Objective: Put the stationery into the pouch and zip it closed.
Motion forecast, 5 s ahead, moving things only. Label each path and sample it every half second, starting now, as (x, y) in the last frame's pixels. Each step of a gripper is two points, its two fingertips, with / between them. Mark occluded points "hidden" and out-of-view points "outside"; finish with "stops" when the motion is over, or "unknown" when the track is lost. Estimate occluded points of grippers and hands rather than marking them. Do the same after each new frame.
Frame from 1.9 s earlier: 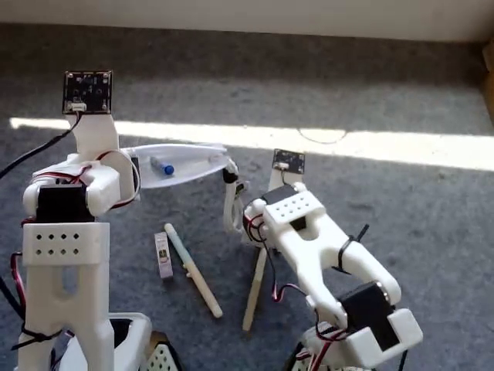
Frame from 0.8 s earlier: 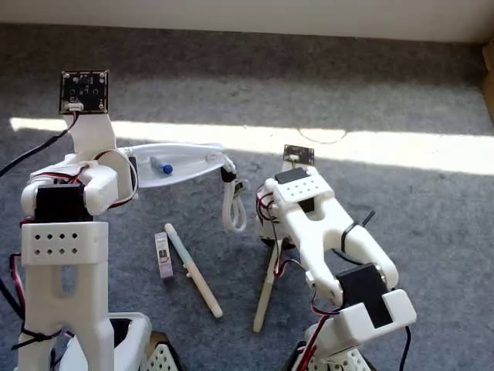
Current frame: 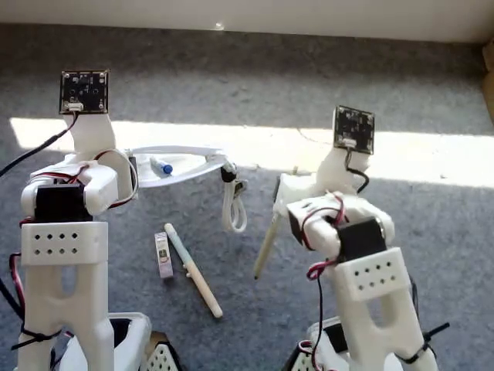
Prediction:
white mesh zipper pouch: (174, 165) (174, 165) (174, 165) (174, 165) (174, 165) (172, 165) (172, 165) (162, 152) (149, 135) (105, 125) (48, 153)
beige pen: (276, 223) (255, 192) (220, 148) (196, 138) (183, 151) (170, 152) (174, 163) (158, 151) (137, 132) (89, 120) (30, 167)
blue-capped pen: (160, 165) (160, 165) (160, 165) (160, 165) (160, 165) (160, 165) (169, 162) (160, 147) (146, 130) (104, 118) (46, 159)
left gripper: (126, 168)/(126, 160) (126, 168)/(126, 160) (126, 168)/(126, 160) (126, 168)/(126, 160) (126, 168)/(126, 160) (126, 168)/(126, 160) (126, 168)/(126, 160) (114, 155)/(113, 147) (98, 138)/(97, 131) (52, 132)/(49, 125) outside
right gripper: (282, 184)/(293, 183) (263, 153)/(278, 151) (232, 117)/(254, 116) (203, 119)/(226, 113) (185, 138)/(203, 128) (168, 137)/(184, 126) (167, 140)/(193, 122) (190, 148)/(220, 131) (217, 157)/(249, 144) (233, 171)/(264, 161) (218, 208)/(247, 196)

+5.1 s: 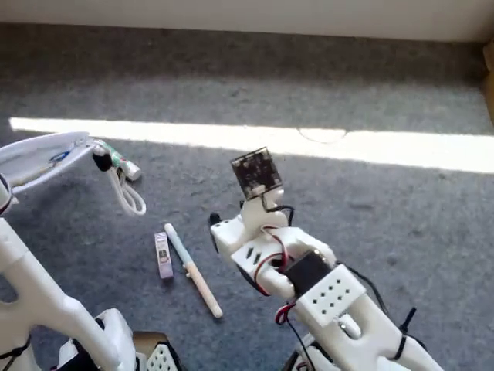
white mesh zipper pouch: (37, 161) (40, 179) (41, 181) (45, 182) (58, 180) (116, 157) (181, 131) (205, 145) (214, 155) (222, 165) (225, 168)
beige pen: (19, 179) (31, 193) (32, 193) (35, 196) (47, 190) hidden hidden (193, 145) hidden hidden hidden
pastel blue and peach pen: (193, 271) (193, 271) (193, 271) (193, 271) (209, 268) (233, 237) (255, 202) (266, 191) (267, 178) (267, 165) (255, 161)
green and white glue stick: (117, 160) (117, 160) (117, 160) (117, 160) (117, 160) (153, 158) (188, 156) (184, 156) hidden hidden hidden
blue-capped pen: (36, 169) (45, 184) (45, 185) (48, 186) (59, 179) hidden hidden (207, 139) hidden hidden hidden
left gripper: outside (2, 203)/(0, 196) (2, 205)/(0, 198) (5, 207)/(1, 201) (15, 202)/(11, 195) (68, 168)/(65, 161) (129, 134)/(128, 126) (158, 146)/(159, 138) (168, 150)/(169, 142) (178, 154)/(180, 146) (180, 157)/(182, 149)
right gripper: (214, 216)/(243, 203) (178, 249)/(205, 235) (171, 253)/(196, 241) (175, 258)/(196, 248) (192, 256)/(204, 249) (218, 223)/(228, 218) (242, 182)/(254, 179) (252, 169)/(269, 165) (259, 161)/(281, 157) (267, 153)/(292, 150) (254, 150)/(277, 147)

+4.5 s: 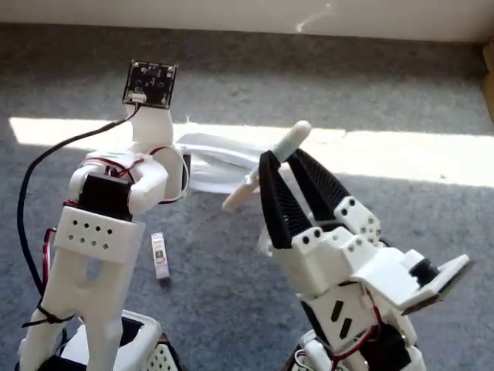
white mesh zipper pouch: (222, 165) (225, 168) (227, 172) (229, 176) (230, 176) (225, 175) (138, 138) (84, 139) (62, 142) (47, 145) (37, 146)
pastel blue and peach pen: (267, 165) (255, 161) (244, 157) (233, 159) (225, 178) hidden hidden hidden hidden hidden hidden
left gripper: (178, 154)/(180, 146) (180, 157)/(182, 149) (182, 160)/(184, 153) (183, 163)/(185, 156) (184, 164)/(186, 156) (178, 160)/(179, 152) (83, 148)/(80, 141) (32, 157)/(28, 151) (11, 162)/(7, 156) (6, 172)/(3, 165) (2, 179)/(0, 172)
right gripper: (267, 153)/(292, 150) (254, 150)/(277, 147) (241, 148)/(263, 143) (230, 146)/(252, 139) (232, 149)/(259, 132) (247, 162)/(275, 142) (250, 163)/(277, 144) (232, 148)/(258, 134) (206, 130)/(232, 121) (168, 126)/(195, 118) (144, 124)/(173, 120)

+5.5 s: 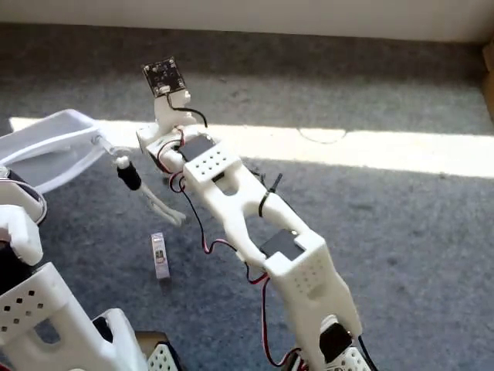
white mesh zipper pouch: (43, 153) (43, 151) (42, 151) (43, 150) (76, 143) (102, 138) (111, 138) (119, 138) (152, 140) (172, 142) (176, 154)
green and white glue stick: (168, 155) (168, 155) (170, 156) (176, 159) (192, 162) (216, 162) (242, 160) (269, 158) (293, 194) (300, 215) (302, 223)
left gripper: (3, 180)/(0, 173) (3, 180)/(0, 173) (3, 180)/(0, 173) (4, 179)/(0, 172) (27, 165)/(23, 158) (47, 154)/(44, 148) (56, 152)/(52, 145) (64, 150)/(61, 143) (95, 143)/(93, 135) (120, 138)/(120, 130) (129, 153)/(129, 146)
right gripper: (150, 145)/(178, 139) (156, 154)/(183, 147) (162, 157)/(182, 152) (169, 158)/(184, 153) (183, 158)/(198, 153) (206, 156)/(222, 152) (232, 154)/(249, 150) (259, 151)/(276, 148) (284, 186)/(301, 183) (291, 205)/(309, 203) (292, 208)/(313, 206)

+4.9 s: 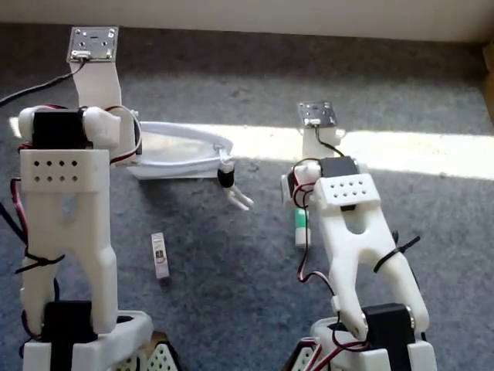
white mesh zipper pouch: (176, 151) (176, 165) (177, 171) stops
green and white glue stick: (302, 222) (303, 226) (302, 225) (301, 220) (300, 216) (306, 173) (282, 166) (243, 155) (208, 148) (191, 159) (185, 163)
left gripper: (129, 151)/(129, 144) (129, 162)/(129, 154) (130, 167)/(130, 159) stops
right gripper: (292, 207)/(313, 205) (292, 213)/(315, 212) (293, 213)/(310, 212) (292, 208)/(309, 206) (293, 196)/(310, 194) (296, 170)/(318, 171) (273, 153)/(300, 153) (232, 143)/(264, 140) (195, 139)/(230, 132) (175, 156)/(207, 145) (167, 161)/(193, 146)

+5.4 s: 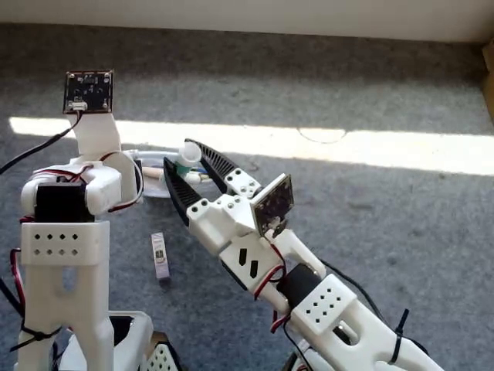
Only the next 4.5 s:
white mesh zipper pouch: (179, 174) (177, 174) (133, 165) (96, 162) stops
beige pen: (172, 175) (170, 175) (126, 166) (94, 167) stops
pastel blue and peach pen: (163, 174) (161, 174) (119, 168) (88, 170) stops
green and white glue stick: (186, 162) (162, 171) (112, 169) (80, 173) stops
small lilac eraser box: (160, 256) (160, 256) (160, 256) (160, 256) (160, 256) (159, 256) (159, 256) (167, 257) (193, 238) (221, 208)
blue-capped pen: (180, 169) (178, 169) (136, 160) (103, 159) stops
left gripper: (132, 170)/(132, 162) (129, 170)/(129, 162) (84, 166)/(82, 158) (49, 171)/(45, 164) stops
right gripper: (165, 158)/(187, 140) (181, 169)/(203, 149) (184, 190)/(205, 171) (166, 220)/(185, 199) (157, 255)/(176, 238) (153, 261)/(174, 246) (154, 262)/(169, 254) (163, 262)/(174, 254) (188, 243)/(200, 235) (215, 214)/(228, 206)

